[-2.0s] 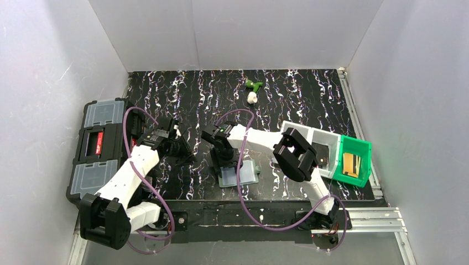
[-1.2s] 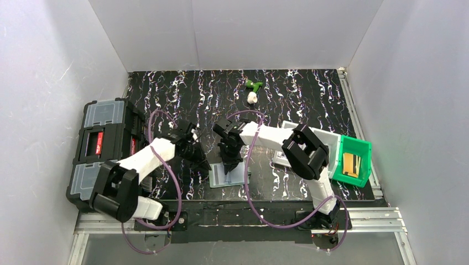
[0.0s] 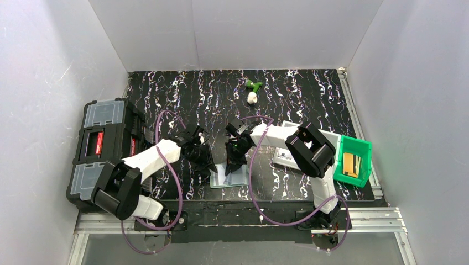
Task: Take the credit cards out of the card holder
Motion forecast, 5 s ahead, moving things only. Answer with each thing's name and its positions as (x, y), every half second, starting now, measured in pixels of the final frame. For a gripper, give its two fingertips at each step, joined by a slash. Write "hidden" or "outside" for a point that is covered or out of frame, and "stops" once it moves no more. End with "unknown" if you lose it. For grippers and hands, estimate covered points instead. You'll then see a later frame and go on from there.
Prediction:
robot's left gripper: (212, 174)/(217, 172) (214, 176)/(219, 174) (218, 176)/(218, 176) (216, 173)/(216, 173) (218, 168)/(218, 168) (224, 167)/(224, 167) (223, 168)/(223, 168) (226, 167)/(227, 167) (228, 169)/(231, 169) stops
robot's right gripper: (226, 175)/(226, 175) (226, 175)/(226, 175) (227, 175)/(227, 175) (222, 166)/(230, 167) (227, 165)/(236, 165) (226, 169)/(237, 169) (238, 171)/(247, 171) (242, 172)/(246, 172) (238, 172)/(244, 173) (237, 169)/(246, 170) (235, 164)/(242, 164)

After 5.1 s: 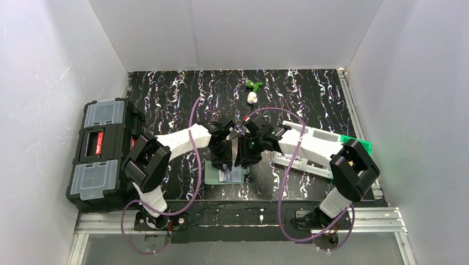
robot's left gripper: (226, 170)/(231, 170) (225, 169)/(233, 169) (220, 164)/(233, 163) (211, 151)/(220, 150) (220, 167)/(224, 166) (221, 171)/(226, 169) (223, 171)/(226, 169) (222, 170)/(224, 169) (224, 170)/(224, 170) (220, 170)/(220, 170) (219, 169)/(219, 169)
robot's right gripper: (234, 165)/(241, 166) (232, 173)/(238, 173) (233, 171)/(238, 172) (228, 164)/(233, 164) (228, 170)/(231, 170) (230, 173)/(232, 173) (231, 173)/(232, 174) (231, 174)/(231, 174) (231, 175)/(231, 175) (231, 174)/(232, 174) (234, 172)/(237, 173)

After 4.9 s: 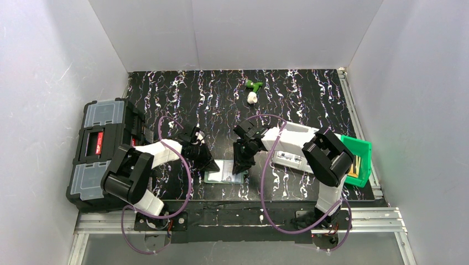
white credit card: (231, 171) (231, 171) (229, 171) (225, 171) (220, 171) (215, 170) (214, 160) (221, 139) (227, 127) (242, 129) (267, 134)
robot's left gripper: (219, 169)/(219, 169) (221, 168)/(221, 168) (222, 169)/(223, 169) (223, 169)/(223, 169) (217, 168)/(217, 168) (210, 168)/(210, 168) (207, 157)/(207, 157) (216, 133)/(216, 133) (220, 124)/(220, 124) (210, 137)/(221, 126) (208, 144)/(220, 135)
robot's right gripper: (233, 172)/(236, 173) (234, 173)/(236, 173) (233, 173)/(234, 173) (233, 173)/(234, 173) (233, 173)/(233, 173) (233, 173)/(233, 173) (222, 157)/(236, 159) (227, 136)/(237, 141) (228, 135)/(229, 135) (240, 138)/(240, 138) (285, 148)/(285, 148)

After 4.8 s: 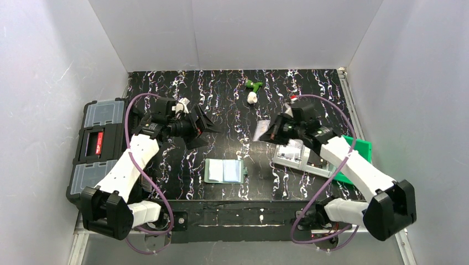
white credit card: (262, 130) (276, 139) (290, 148) (296, 152) stops
robot's left gripper: (208, 142)/(220, 132) (208, 145)/(221, 136) (207, 147)/(220, 138) (207, 147)/(220, 138) (207, 148)/(220, 139) (207, 148)/(220, 139) (211, 154)/(226, 147) (223, 167)/(237, 169) (226, 171)/(238, 174) (228, 172)/(238, 175) (232, 173)/(232, 173)
robot's right gripper: (264, 138)/(264, 138) (285, 146)/(285, 146) (287, 145)/(287, 145) (292, 146)/(292, 146) (294, 146)/(294, 146) (293, 149)/(294, 149) (291, 145)/(303, 152) (287, 141)/(300, 149) (275, 148)/(289, 155) (272, 150)/(286, 157) (267, 153)/(281, 159)

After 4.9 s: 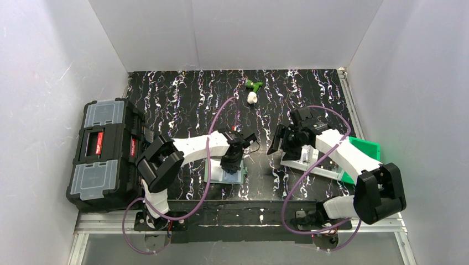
robot's left gripper: (232, 173)/(232, 173) (231, 172)/(231, 172) (230, 172)/(230, 172) (230, 172)/(230, 172) (230, 172)/(230, 172) (230, 172)/(230, 172) (217, 169)/(223, 168) (206, 166)/(213, 166) (202, 166)/(209, 165) (214, 162)/(219, 162) (229, 167)/(231, 167)
robot's right gripper: (268, 153)/(282, 159) (251, 159)/(262, 162) (231, 165)/(242, 168) (231, 168)/(237, 170) (231, 170)/(237, 173) (233, 173)/(233, 173) (236, 172)/(236, 172) (221, 162)/(225, 163) (210, 166)/(219, 168) (222, 156)/(233, 159) (237, 167)/(241, 168)

